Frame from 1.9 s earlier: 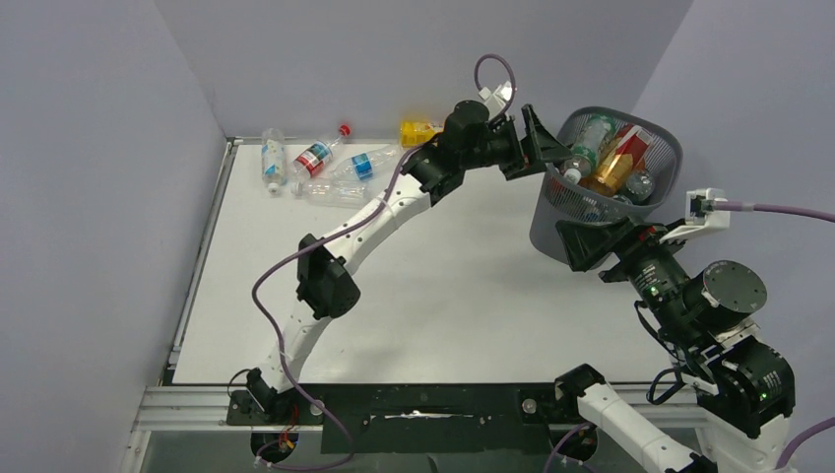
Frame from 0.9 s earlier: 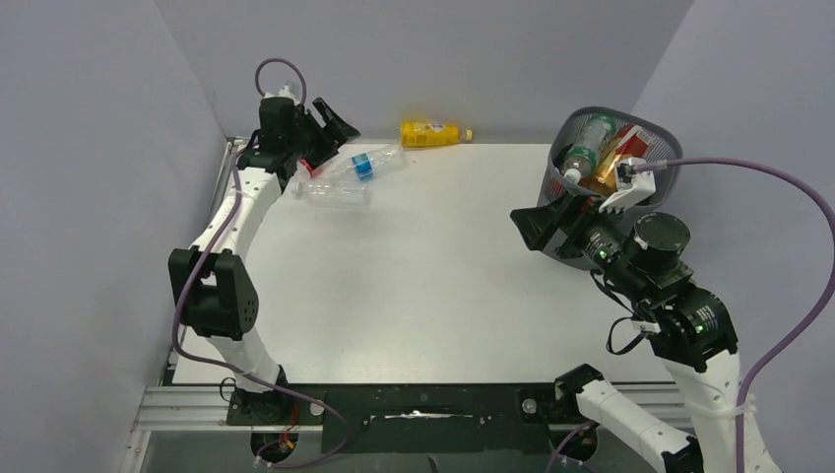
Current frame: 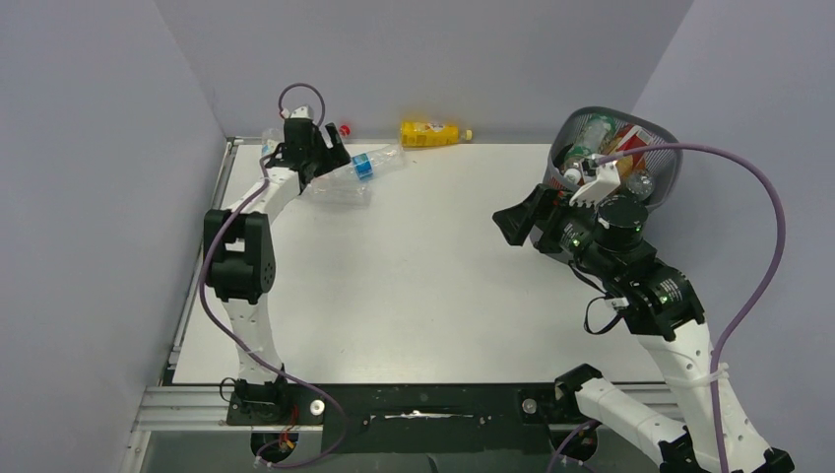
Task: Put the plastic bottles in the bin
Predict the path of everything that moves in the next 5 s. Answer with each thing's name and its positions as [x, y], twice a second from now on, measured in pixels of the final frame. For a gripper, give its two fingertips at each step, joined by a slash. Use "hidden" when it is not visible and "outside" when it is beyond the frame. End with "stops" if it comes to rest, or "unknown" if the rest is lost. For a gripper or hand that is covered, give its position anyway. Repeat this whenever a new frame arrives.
clear unlabelled bottle: [331, 193] [328, 198] [298, 234] [271, 265] hidden hidden hidden hidden hidden hidden hidden
robot's left gripper: [321, 167]/[347, 156] [331, 176]/[358, 170] [346, 208]/[373, 205] [298, 207]/[329, 195] [197, 273]/[222, 251] [222, 272]/[246, 253] [202, 231]/[229, 214] [192, 231]/[220, 219] [188, 239]/[217, 230] [190, 244]/[225, 235] [182, 240]/[219, 236]
robot's right gripper: [495, 214]/[530, 216] [493, 213]/[528, 216] [489, 219]/[523, 221] [480, 225]/[512, 225] [452, 240]/[484, 238] [453, 244]/[484, 241] [449, 246]/[480, 242] [444, 250]/[475, 246] [440, 256]/[472, 251] [453, 269]/[483, 258] [460, 286]/[488, 271]

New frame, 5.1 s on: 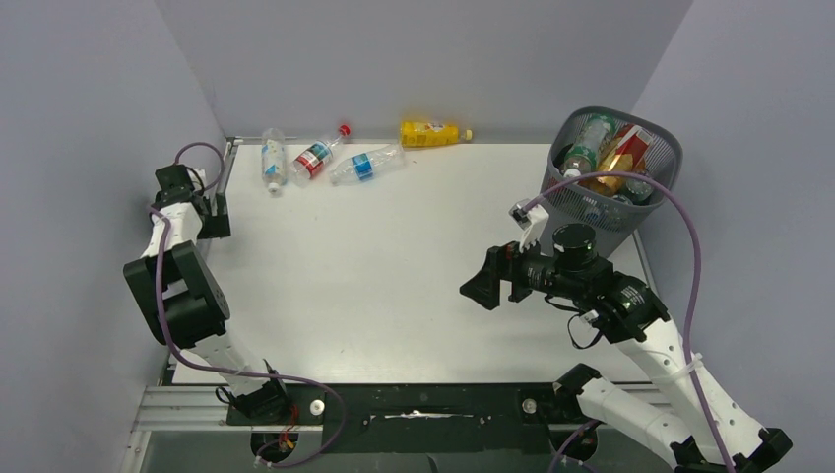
clear unlabelled bottle: hidden hidden hidden [206, 238] hidden hidden hidden hidden hidden [250, 230] [280, 210]
robot's left gripper: [181, 240]/[218, 236] [180, 249]/[216, 246] [188, 251]/[223, 249] [244, 244]/[277, 246] [259, 236]/[292, 239] [198, 224]/[234, 223] [181, 235]/[218, 233] [186, 251]/[221, 248] [193, 242]/[227, 242] [270, 237]/[300, 242] [262, 202]/[295, 204]
robot's right gripper: [461, 288]/[488, 272] [460, 291]/[487, 276] [458, 293]/[486, 279] [459, 293]/[486, 279] [459, 294]/[486, 280] [459, 296]/[486, 282] [456, 300]/[483, 287] [460, 309]/[487, 296] stops

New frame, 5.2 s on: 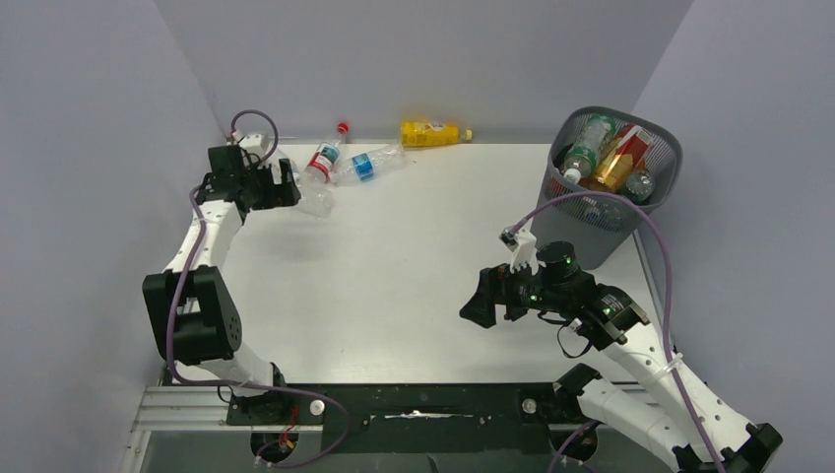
robot's left gripper: [267, 198]/[299, 195] [277, 216]/[304, 202] [278, 220]/[306, 206] [275, 200]/[305, 187] [260, 187]/[293, 176] [255, 186]/[290, 183] [274, 201]/[307, 198] [265, 185]/[298, 175] [262, 195]/[285, 170] [284, 210]/[300, 182] [293, 215]/[305, 186]
robot's right gripper: [461, 312]/[488, 299] [459, 309]/[487, 299] [458, 307]/[486, 298] [456, 306]/[484, 296] [455, 305]/[483, 296] [460, 295]/[486, 289] [458, 294]/[485, 291] [455, 292]/[482, 289] [451, 287]/[479, 284] [444, 288]/[471, 285] [438, 294]/[466, 290]

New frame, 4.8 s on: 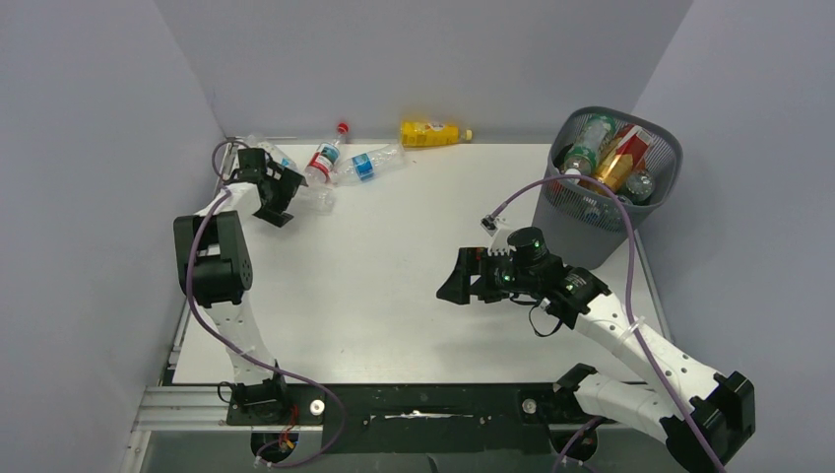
clear unlabelled bottle: [299, 197] [293, 203] [291, 223] [331, 220] [370, 222] [394, 220] [403, 217] [445, 188] [621, 112] [653, 148] [654, 161]
robot's left gripper: [292, 215]/[305, 187] [293, 215]/[303, 188] [292, 229]/[299, 215] [329, 228]/[341, 217] [376, 244]/[389, 234] [398, 238]/[410, 228] [406, 239]/[419, 228] [367, 185]/[389, 166] [351, 199]/[372, 179] [348, 206]/[367, 187] [347, 210]/[366, 190]
robot's right gripper: [439, 294]/[466, 290] [439, 294]/[466, 290] [435, 295]/[462, 290] [416, 297]/[445, 292] [399, 265]/[428, 260] [391, 262]/[420, 257] [399, 259]/[418, 257] [427, 235]/[448, 236] [584, 136]/[609, 150] [651, 162]/[672, 180] [625, 173]/[654, 195]

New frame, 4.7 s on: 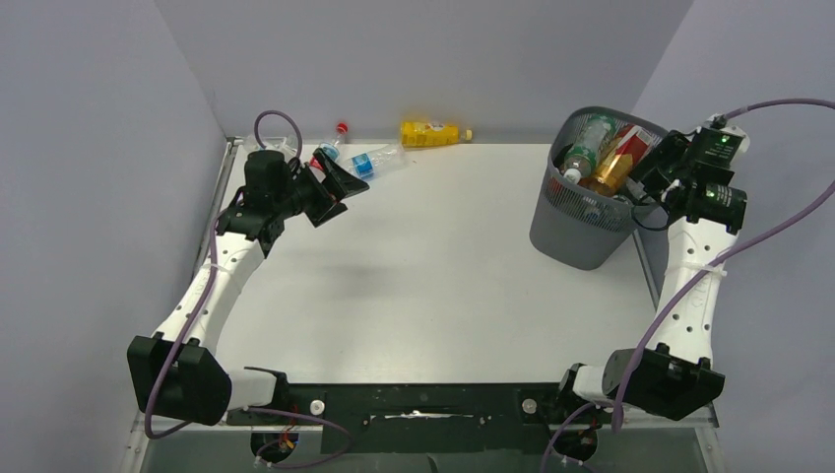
clear unlabelled bottle: [652, 159] [656, 162] [659, 164] [661, 165] [661, 165] [659, 167] [652, 175] [645, 184] [645, 184] hidden [645, 184]
grey mesh bin: [604, 187] [603, 188] [603, 189] [603, 189] [603, 189] [600, 192] [593, 202] [586, 214] stops
robot's left gripper: [347, 205]/[366, 186] [347, 213]/[367, 194] [346, 212]/[365, 193] [345, 213]/[365, 194] [344, 216]/[364, 198] [343, 216]/[364, 198] [344, 216]/[365, 198] [351, 218]/[373, 201] [350, 199]/[376, 186] [329, 145]/[357, 140] [345, 152]/[372, 159]
robot's right gripper: [637, 173]/[658, 191] [625, 171]/[659, 194] [589, 160]/[626, 173] [530, 151]/[561, 155] [537, 155]/[560, 158] [542, 168]/[548, 168] [536, 182]/[537, 182] [526, 197]/[554, 195] [539, 178]/[589, 176] [531, 184]/[579, 180] [515, 190]/[560, 186]

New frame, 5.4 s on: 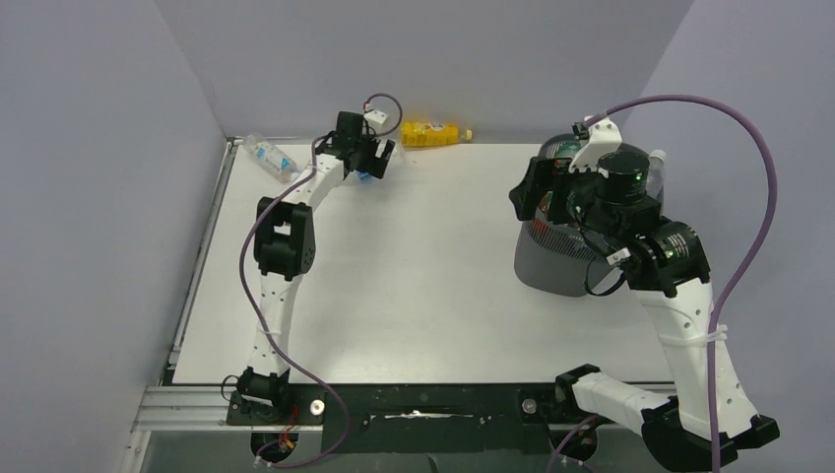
clear bottle with bright blue label: [370, 166] [365, 167] [387, 151] [448, 130] [533, 156] [568, 196] [598, 290] [644, 393] [664, 411] [684, 428] [682, 419]
robot's left gripper: [357, 157]/[382, 168] [362, 177]/[378, 184] [370, 177]/[381, 180] [461, 129]/[470, 127] [540, 166]/[553, 157] [552, 176]/[570, 165] [545, 172]/[564, 160] [495, 182]/[519, 171] [459, 232]/[488, 239] [480, 316]/[504, 338] [469, 306]/[493, 329]
robot's right gripper: [511, 192]/[555, 188] [510, 195]/[553, 193] [516, 197]/[556, 197] [531, 181]/[573, 182] [540, 180]/[582, 181] [536, 184]/[580, 185] [533, 214]/[569, 220] [536, 210]/[571, 214] [544, 164]/[581, 167] [532, 138]/[568, 138] [541, 189]/[583, 205]

